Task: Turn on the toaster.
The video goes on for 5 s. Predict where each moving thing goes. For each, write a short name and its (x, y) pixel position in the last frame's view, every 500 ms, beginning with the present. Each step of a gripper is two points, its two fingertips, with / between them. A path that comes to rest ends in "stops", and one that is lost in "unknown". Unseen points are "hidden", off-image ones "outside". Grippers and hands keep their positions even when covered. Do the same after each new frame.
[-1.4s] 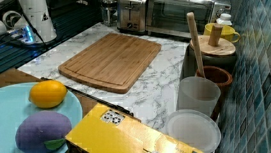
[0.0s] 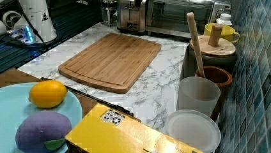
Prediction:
toaster lever: (129, 8) (129, 8) (129, 8) (129, 8) (129, 8) (129, 8) (129, 9) (129, 12) (129, 16) stops
robot gripper: (136, 6)/(139, 6) outside outside outside outside outside (128, 6)/(131, 7) (128, 11)/(131, 11) (128, 15)/(130, 16) stops

